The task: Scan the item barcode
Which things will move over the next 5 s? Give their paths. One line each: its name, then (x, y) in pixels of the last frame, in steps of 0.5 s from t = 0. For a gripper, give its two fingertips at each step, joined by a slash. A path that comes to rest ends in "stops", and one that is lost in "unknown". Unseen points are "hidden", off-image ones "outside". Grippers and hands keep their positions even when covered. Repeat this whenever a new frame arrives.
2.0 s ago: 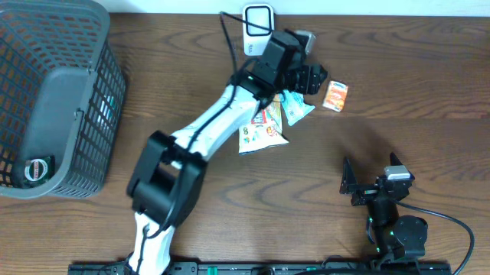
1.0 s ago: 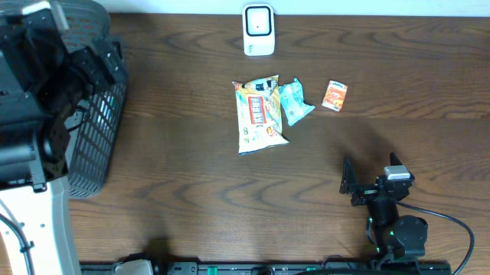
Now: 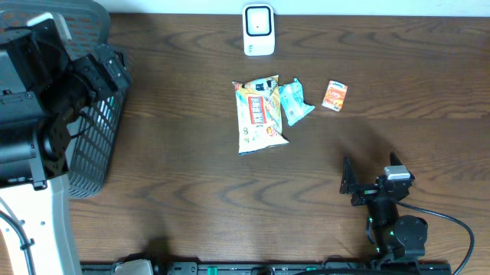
small teal tissue pack: (106, 109) (106, 109) (106, 109) (106, 109) (106, 109) (106, 109) (104, 112) (99, 114) (94, 113) (25, 58) (102, 20)
robot's left gripper: (79, 72)/(123, 53) (67, 45)/(106, 20) (0, 60)/(37, 33) (36, 94)/(67, 75) (57, 107)/(80, 91) (72, 113)/(98, 100) (86, 118)/(111, 105) (95, 113)/(104, 109) (88, 109)/(89, 109) (6, 57)/(7, 56) (102, 20)/(103, 19)

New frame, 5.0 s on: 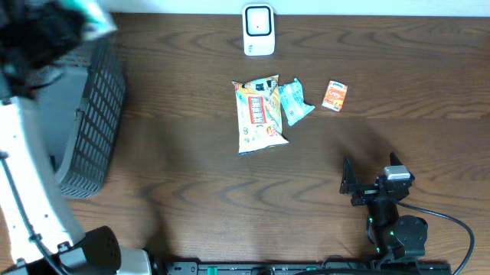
small teal tissue pack: (95, 18) (190, 57) (197, 75) (203, 93) (206, 100) stops
robot's left gripper: (93, 20)/(94, 19) (186, 59)/(187, 58) (205, 89)/(217, 87) (193, 75)/(214, 73) (118, 45)/(148, 38) outside/(14, 54) outside/(3, 119) (28, 174)/(33, 144) (31, 181)/(35, 152) (39, 181)/(43, 153) (39, 181)/(42, 153)

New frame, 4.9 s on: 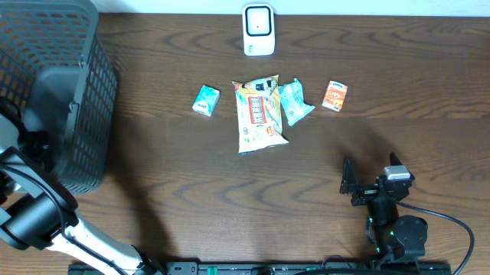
dark green box with round label: hidden hidden hidden hidden hidden (207, 109) (215, 117) stops
robot's left gripper: (38, 182)/(42, 153) (40, 178)/(44, 157) (38, 177)/(43, 157) (22, 133)/(25, 109) (61, 48)/(71, 25) (191, 80)/(213, 71) (208, 120)/(228, 117) (204, 123)/(227, 121) (203, 113)/(227, 111) (196, 95)/(207, 93) (199, 101)/(202, 100)

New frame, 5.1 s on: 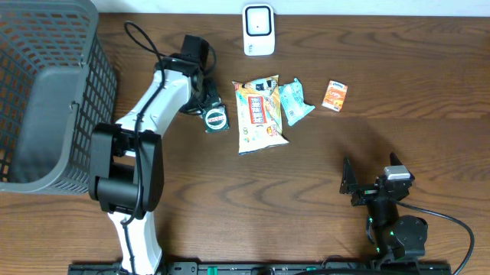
robot's left gripper: (202, 104)/(205, 103) (205, 116)/(206, 115) (181, 105)/(215, 96) (166, 115)/(204, 105) stops
robot's right gripper: (347, 158)/(388, 154) (347, 158)/(388, 154) (347, 158)/(388, 154) (347, 158)/(388, 154) (345, 155)/(384, 150) (344, 163)/(354, 151) (372, 149)/(396, 131) (338, 84)/(376, 81) (336, 70)/(375, 73) (331, 85)/(338, 86) (330, 95)/(333, 96)

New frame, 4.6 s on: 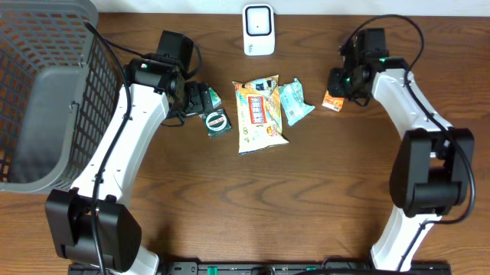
small orange tissue pack: (335, 95) (342, 101) (350, 107) (357, 113) stops
robot's right gripper: (329, 87)/(335, 88) (334, 99)/(337, 100) (354, 103)/(367, 104) (322, 106)/(342, 106) (305, 113)/(329, 111) (304, 114)/(327, 112) (305, 106)/(331, 104) (304, 100)/(339, 97) (301, 89)/(339, 86) (295, 85)/(331, 82) (296, 82)/(332, 79)

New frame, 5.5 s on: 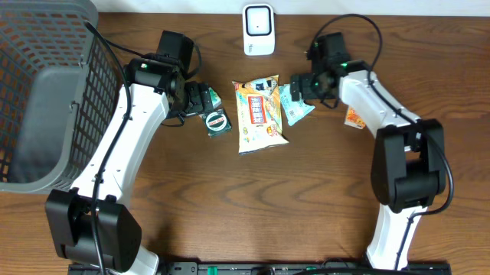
light blue wipes packet: (295, 102) (295, 102) (294, 103) (292, 101) (303, 66) (273, 65) (262, 63) (262, 61) (263, 59) hidden hidden
robot's right gripper: (293, 90)/(325, 88) (296, 88)/(314, 92) (289, 96)/(294, 98) (288, 96)/(288, 96) (301, 59)/(301, 59) (261, 56)/(261, 56) (259, 54)/(259, 54) (259, 53)/(259, 53) (261, 52)/(261, 52) (269, 62)/(269, 62) (332, 83)/(332, 83)

